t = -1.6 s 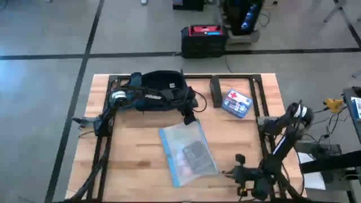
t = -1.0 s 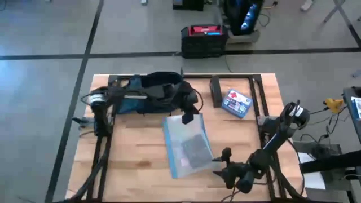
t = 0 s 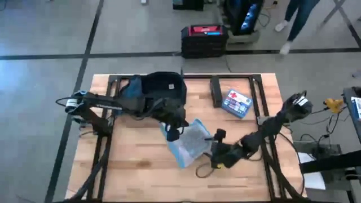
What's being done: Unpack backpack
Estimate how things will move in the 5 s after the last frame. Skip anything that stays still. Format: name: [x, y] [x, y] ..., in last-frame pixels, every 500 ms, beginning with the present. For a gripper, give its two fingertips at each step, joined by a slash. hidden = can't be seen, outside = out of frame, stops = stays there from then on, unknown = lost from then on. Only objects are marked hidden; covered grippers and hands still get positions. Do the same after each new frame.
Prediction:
dark blue backpack: [153, 93] [153, 93] [153, 93] [153, 93] [153, 93] [153, 93] [154, 93] [154, 94] [160, 109] [169, 126] [170, 126]
translucent pouch with blue trim: [188, 142] [183, 143] [178, 145] [174, 146] [177, 145] [189, 133] [199, 120] [201, 119] [202, 111] [191, 103] [172, 108]
robot's left gripper: [188, 125]/[188, 125] [187, 126]/[187, 126] [186, 124]/[186, 124] [184, 118]/[184, 118] [180, 113]/[180, 113] [165, 106]/[165, 106] [160, 106]/[161, 109] [165, 106]/[167, 114] [176, 128]/[176, 128] [183, 140]/[183, 143] [171, 131]/[171, 138]
robot's right gripper: [203, 152]/[205, 140] [204, 149]/[206, 135] [198, 151]/[199, 139] [191, 161]/[189, 150] [189, 158]/[188, 157] [212, 140]/[212, 139] [219, 131]/[219, 129] [220, 130]/[220, 128] [220, 126]/[220, 124] [206, 117]/[207, 116] [189, 121]/[190, 120]

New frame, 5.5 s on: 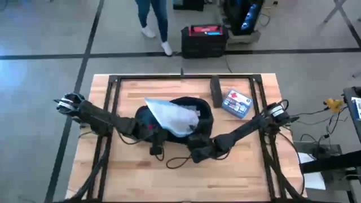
dark blue backpack: [174, 121] [177, 119] [177, 119] [178, 117] [180, 113] [180, 118] [180, 121] [180, 123] [181, 125] [180, 135] [176, 140]
translucent pouch with blue trim: [173, 116] [175, 115] [175, 113] [178, 108] [181, 113] [180, 120] [179, 124] [178, 127] [182, 127] [181, 135] [177, 142]
robot's left gripper: [165, 133]/[166, 137] [160, 135]/[160, 140] [155, 132]/[156, 136] [155, 130]/[155, 132] [156, 130]/[156, 130] [156, 132]/[156, 132] [156, 134]/[156, 134] [156, 139]/[156, 139] [152, 143]/[152, 143] [151, 141]/[151, 141] [150, 139]/[150, 139]
robot's right gripper: [189, 127]/[190, 126] [192, 125]/[192, 124] [192, 124]/[193, 123] [195, 117]/[195, 116] [200, 120]/[201, 119] [203, 131]/[204, 124] [196, 142]/[197, 130] [173, 131]/[173, 129] [181, 122]/[181, 122] [178, 127]/[178, 127] [159, 138]/[159, 138]

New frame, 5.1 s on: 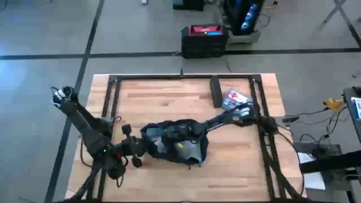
dark blue backpack: [175, 142] [180, 138] [180, 138] [180, 137] [180, 135] [180, 135] [180, 135] [180, 135] [181, 135] [179, 140] [177, 146]
translucent pouch with blue trim: [176, 143] [182, 140] [182, 139] [183, 138] [186, 136] [186, 136] [186, 136] [186, 136] [186, 136] [184, 140] [183, 145]
black box with colored buttons: [216, 91] [216, 91] [216, 91] [216, 91] [216, 91] [216, 91] [215, 92] [209, 95] [194, 114] [181, 134] [175, 146]
robot's right gripper: [160, 141]/[160, 141] [167, 131]/[167, 131] [161, 138]/[161, 138] [167, 135]/[167, 135] [200, 103]/[203, 97] [210, 92]/[221, 86] [210, 97]/[219, 92] [209, 96]/[213, 93] [188, 121]/[191, 116] [178, 143]/[179, 139] [172, 155]/[174, 148]

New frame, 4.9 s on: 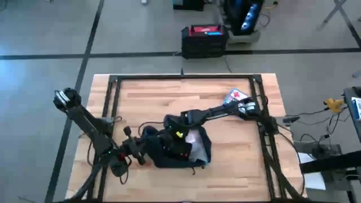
dark blue backpack: [177, 146] [177, 144] [177, 144] [177, 144] [174, 150] [173, 150] [168, 153] stops
translucent pouch with blue trim: [183, 145] [182, 144] [182, 144] [182, 144] [177, 153] [177, 153] [171, 158] stops
black box with colored buttons: [175, 146] [175, 144] [176, 143] [176, 143] [171, 150] [173, 151] [168, 153] [167, 152] [163, 151] stops
robot's left gripper: [151, 137]/[151, 137] [150, 137]/[150, 137] [150, 138]/[150, 138] [150, 138]/[150, 138] [149, 136]/[149, 136] [149, 137]/[149, 137] [153, 138]/[153, 138] [153, 137]/[153, 137] [153, 137]/[153, 137] [153, 138]/[153, 138] [151, 148]/[151, 148]
robot's right gripper: [173, 154]/[174, 150] [177, 148]/[180, 136] [177, 135]/[182, 123] [184, 129]/[184, 128] [180, 140]/[180, 140] [185, 147]/[185, 147] [176, 153]/[176, 153] [175, 156]/[175, 156] [170, 145]/[170, 145] [169, 145]/[169, 145] [170, 150]/[170, 150]

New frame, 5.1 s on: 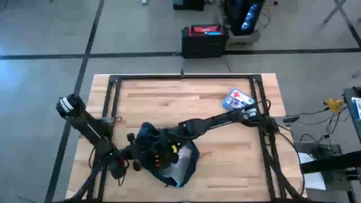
translucent pouch with blue trim: [171, 160] [171, 164] [169, 169] stops
robot's right gripper: [169, 151]/[169, 151] [170, 147]/[170, 147] [167, 150]/[167, 150] [171, 150]/[171, 150] [165, 156]/[165, 156] [171, 158]/[171, 158] [163, 163]/[163, 163] [172, 161]/[172, 161] [163, 162]/[163, 162] [159, 158]/[159, 158] [169, 158]/[169, 158]

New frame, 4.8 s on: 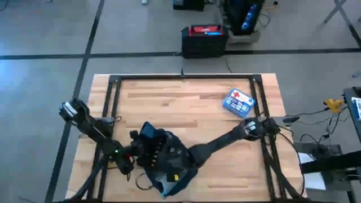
blue first aid kit: [238, 103] [238, 103] [238, 103] [238, 103] [238, 103] [238, 103] [238, 103] [236, 102] [235, 102] [224, 111] [205, 129]
robot's left gripper: [152, 143]/[152, 143] [153, 144]/[153, 144] [153, 144]/[153, 144] [156, 146]/[156, 146] [156, 146]/[156, 146] [156, 146]/[156, 146] [156, 145]/[156, 145] [156, 146]/[156, 146] [152, 145]/[153, 147] [152, 130]/[154, 138] [185, 122]/[186, 127]
robot's right gripper: [164, 158]/[164, 158] [168, 156]/[168, 156] [168, 157]/[168, 157] [163, 156]/[163, 156] [165, 156]/[165, 156] [169, 153]/[169, 153] [179, 147]/[179, 147] [222, 106]/[223, 105] [237, 103]/[237, 103] [217, 115]/[217, 115] [223, 132]/[223, 132]

